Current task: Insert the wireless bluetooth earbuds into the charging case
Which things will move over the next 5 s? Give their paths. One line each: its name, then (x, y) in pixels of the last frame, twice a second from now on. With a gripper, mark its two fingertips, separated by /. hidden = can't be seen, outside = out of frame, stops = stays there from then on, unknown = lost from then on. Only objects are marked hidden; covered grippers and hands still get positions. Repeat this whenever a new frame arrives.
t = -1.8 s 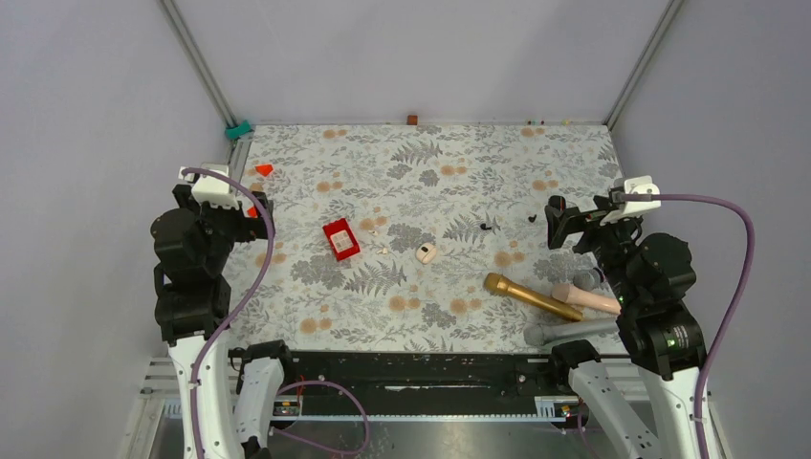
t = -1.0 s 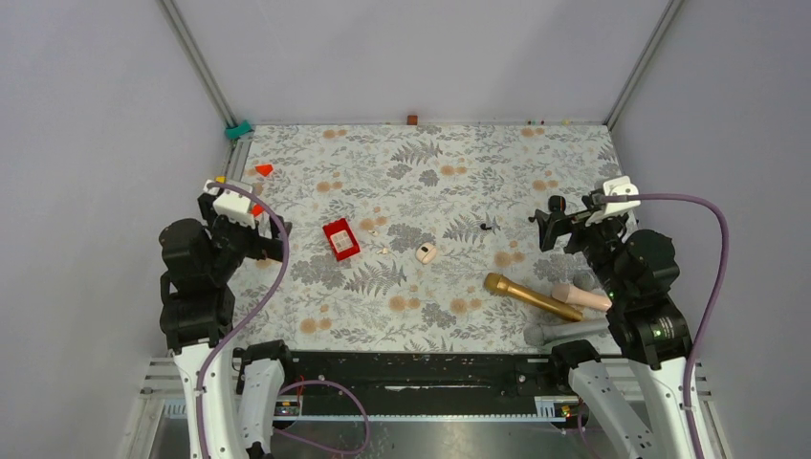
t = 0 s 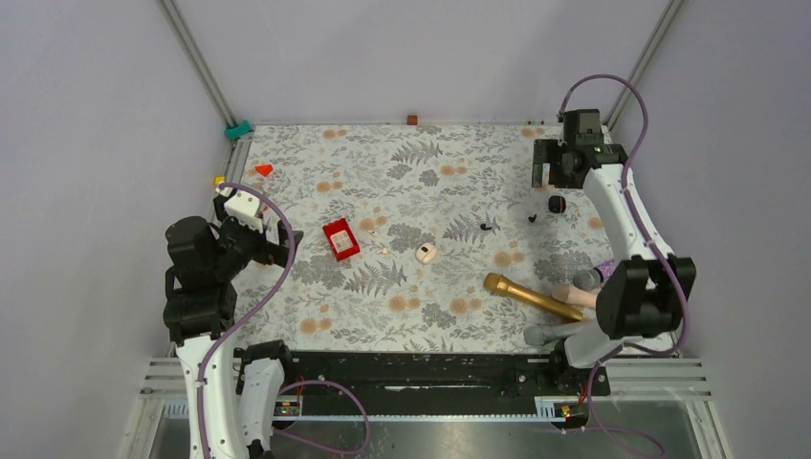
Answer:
robot's left gripper: (263, 214)/(302, 230) (268, 215)/(305, 232) (299, 217)/(330, 238) (374, 211)/(382, 246) (423, 219)/(408, 250) (435, 241)/(414, 266) (433, 250)/(416, 270) (434, 247)/(416, 268) (428, 249)/(417, 264) (426, 219)/(423, 239) (406, 213)/(411, 236)
robot's right gripper: (540, 183)/(578, 184) (543, 188)/(577, 194) (523, 190)/(553, 196) (518, 195)/(549, 200) (520, 198)/(551, 200) (521, 197)/(552, 199) (520, 195)/(551, 197) (520, 195)/(551, 197) (519, 196)/(550, 198) (488, 188)/(516, 182) (433, 212)/(454, 200)

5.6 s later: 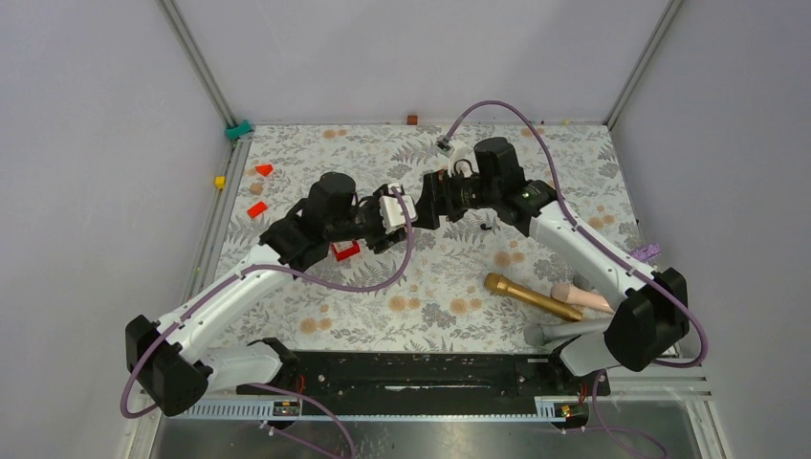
beige charging case: hidden hidden (411, 221) (413, 225) (419, 235) (416, 242) (412, 243) (411, 243) (412, 243) (411, 250) (413, 251)
robot's left gripper: (404, 211)/(411, 234) (405, 212)/(411, 235) (403, 202)/(415, 242) (385, 197)/(394, 245) (400, 231)/(398, 273) (413, 240)/(406, 274) (419, 252)/(414, 269) (419, 255)/(416, 265) (419, 256)/(418, 263) stops
robot's right gripper: (405, 222)/(423, 213) (402, 224)/(412, 218) (405, 226)/(411, 222) (423, 219)/(428, 211) (429, 240)/(431, 230) (422, 248)/(422, 239) (418, 248)/(418, 239) (418, 249)/(418, 241) (418, 250)/(418, 242) (418, 254)/(418, 235) (423, 251)/(427, 226)

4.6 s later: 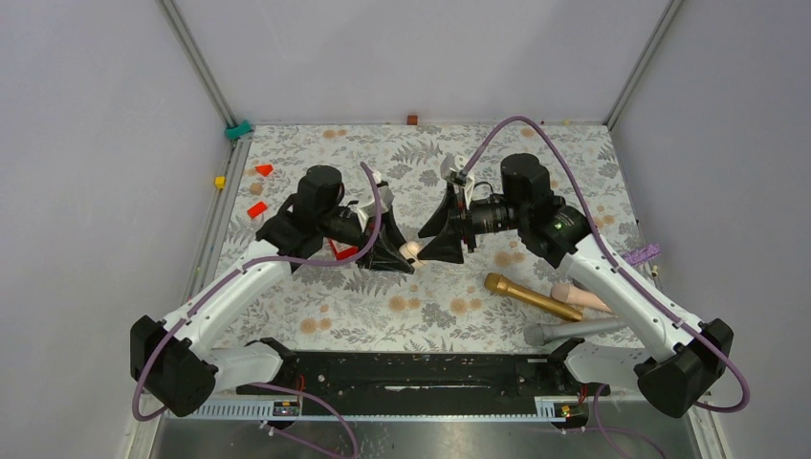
beige charging case: (411, 251) (413, 251) (404, 242) (360, 217) (335, 225) stops
robot's left gripper: (418, 261)/(416, 269) (416, 261)/(414, 269) (405, 253)/(403, 261) (353, 223)/(353, 231) (339, 232)/(340, 240) stops
robot's right gripper: (418, 255)/(418, 234) (425, 247)/(430, 221) (431, 216)/(448, 186) (393, 200)/(411, 187) (388, 233)/(402, 231) (386, 238)/(399, 238) (383, 246)/(395, 246) (380, 248)/(391, 247) stops

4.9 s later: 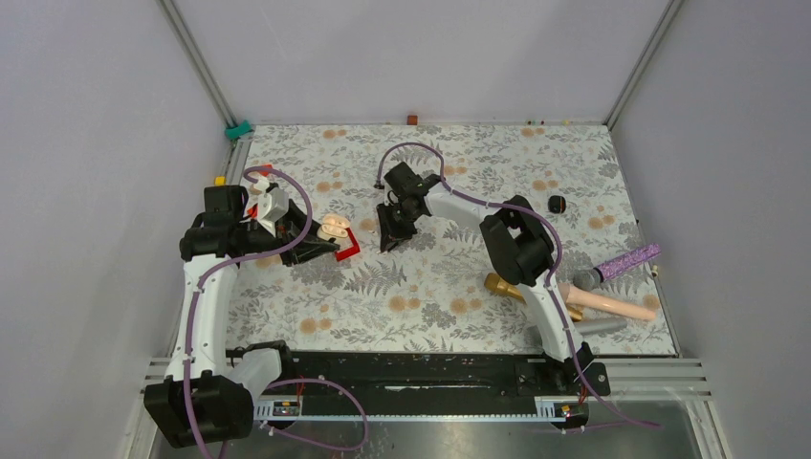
beige charging case: (335, 227) (335, 227) (337, 221) (368, 232) (394, 256) (411, 258) (413, 262) (414, 258) stops
robot's left gripper: (338, 235)/(339, 243) (339, 235)/(340, 243) (340, 227)/(340, 234) (371, 242)/(369, 248) (392, 262)/(390, 268) (408, 266)/(406, 272) (412, 271)/(410, 277) (412, 267)/(410, 274) stops
robot's right gripper: (383, 250)/(387, 250) (386, 244)/(390, 243) (412, 186)/(416, 183) (441, 197)/(445, 193) (444, 217)/(448, 213) (445, 222)/(449, 217) (438, 241)/(441, 236) (432, 242)/(435, 238) (425, 246)/(429, 242) stops

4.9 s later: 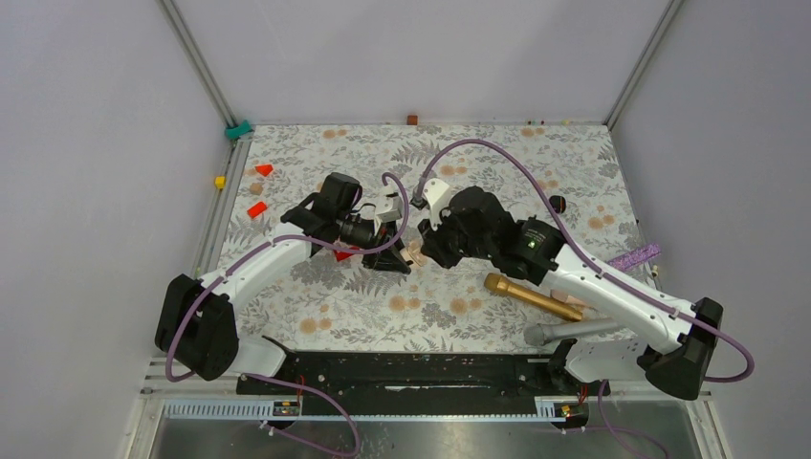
beige charging case: (414, 255) (414, 255) (413, 255) (413, 255) (412, 255) (412, 255) (409, 257) (404, 255) (399, 249) (381, 232) (363, 215)
robot's left gripper: (413, 263)/(412, 270) (413, 263)/(412, 270) (412, 263)/(412, 270) (412, 265)/(411, 271) (411, 265)/(411, 271) (411, 264)/(411, 270) (411, 266)/(410, 272) (406, 261)/(405, 268) (402, 256)/(401, 264) (401, 247)/(399, 257) (370, 220)/(371, 229)
robot's right gripper: (422, 249)/(426, 245) (420, 249)/(423, 245) (419, 250)/(422, 246) (417, 251)/(421, 247) (416, 252)/(420, 248) (415, 254)/(418, 250) (409, 262)/(416, 252) (405, 267)/(414, 251) (413, 257)/(424, 227) (398, 227)/(417, 182) (404, 204)/(429, 165)

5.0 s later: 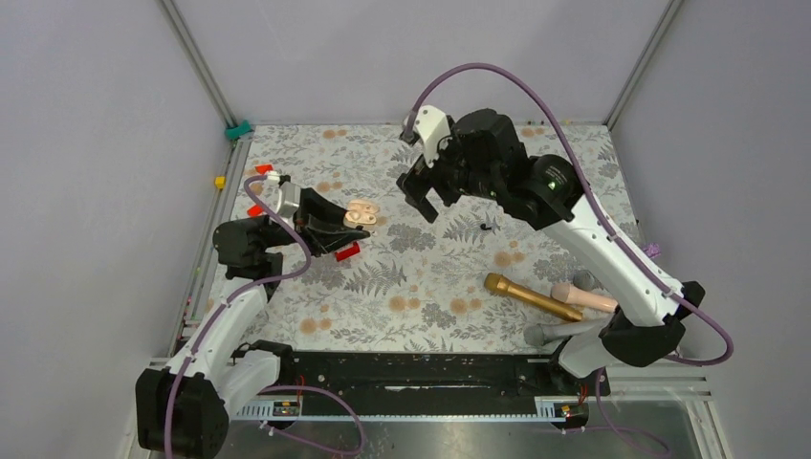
robot's right gripper: (406, 199)/(432, 162) (387, 215)/(409, 190) (376, 222)/(394, 204) (379, 222)/(393, 219) (376, 233)/(390, 232) (375, 232)/(388, 233) (371, 234)/(383, 234) (370, 234)/(380, 233) (373, 233)/(376, 233) (378, 227)/(385, 225) (372, 240)/(382, 232)

